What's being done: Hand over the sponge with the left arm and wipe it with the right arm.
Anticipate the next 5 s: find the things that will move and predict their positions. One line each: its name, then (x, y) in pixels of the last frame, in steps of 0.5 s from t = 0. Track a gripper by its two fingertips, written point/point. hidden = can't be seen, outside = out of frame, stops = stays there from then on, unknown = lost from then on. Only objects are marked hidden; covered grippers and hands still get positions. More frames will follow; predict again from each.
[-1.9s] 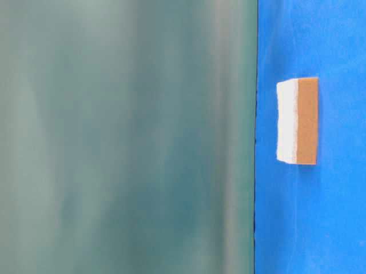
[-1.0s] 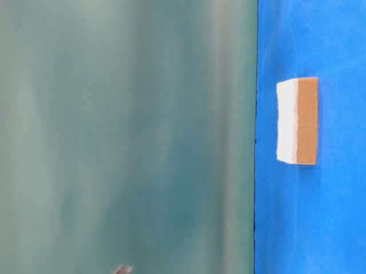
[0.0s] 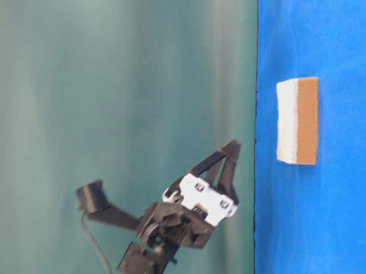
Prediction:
orange and white sponge: (297, 121) (297, 121) (298, 121) (289, 131) (247, 138) (194, 136) (201, 137) (207, 139) (208, 139) (210, 141) (216, 145)
left gripper: (239, 143)/(234, 141) (289, 131)/(281, 131) (315, 124)/(305, 126) (302, 137)/(293, 137) (258, 145)/(251, 145) (208, 145)/(202, 145) (216, 147)/(210, 147) (222, 149)/(215, 149) (223, 150)/(216, 150) (224, 151)/(218, 151) (227, 154)/(221, 154)
right gripper: outside outside outside outside outside outside outside (67, 30)/(78, 30) (110, 82)/(127, 89) (188, 122)/(191, 116) (220, 136)/(220, 130)

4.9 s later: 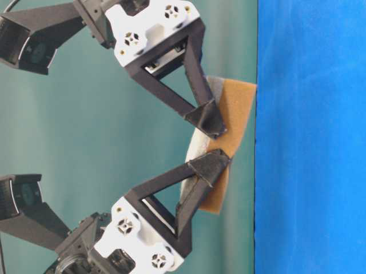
orange and white sponge: (216, 145) (217, 146) (218, 138) (222, 109) (295, 113) (358, 122) (343, 125) (344, 128) (362, 127) (347, 124) (332, 122)
left gripper: (227, 154)/(221, 154) (227, 154)/(220, 154) (217, 165)/(206, 164) (187, 215)/(179, 211) (177, 229)/(170, 224) stops
right gripper: (220, 136)/(220, 130) (220, 136)/(218, 131) (218, 125)/(217, 121) (222, 96)/(220, 93) (298, 101)/(293, 99) (360, 113)/(356, 110) (343, 118)/(339, 115) (353, 120)/(346, 117) (364, 116)/(363, 113) (348, 115)/(345, 112) (335, 116)/(329, 113)

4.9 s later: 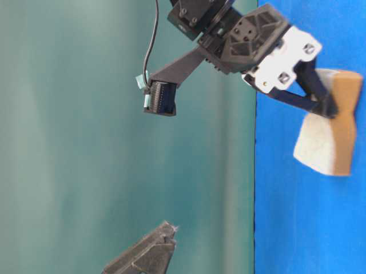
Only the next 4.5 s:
orange and white sponge: (331, 122) (337, 123) (344, 124) (349, 126) (349, 128) stops
right gripper: (334, 116)/(328, 113) (340, 116)/(333, 113) (345, 116)/(338, 113) (351, 118)/(341, 115) (356, 123)/(340, 119) (361, 128)/(340, 122) (318, 125)/(304, 120) (293, 123)/(284, 119) outside outside

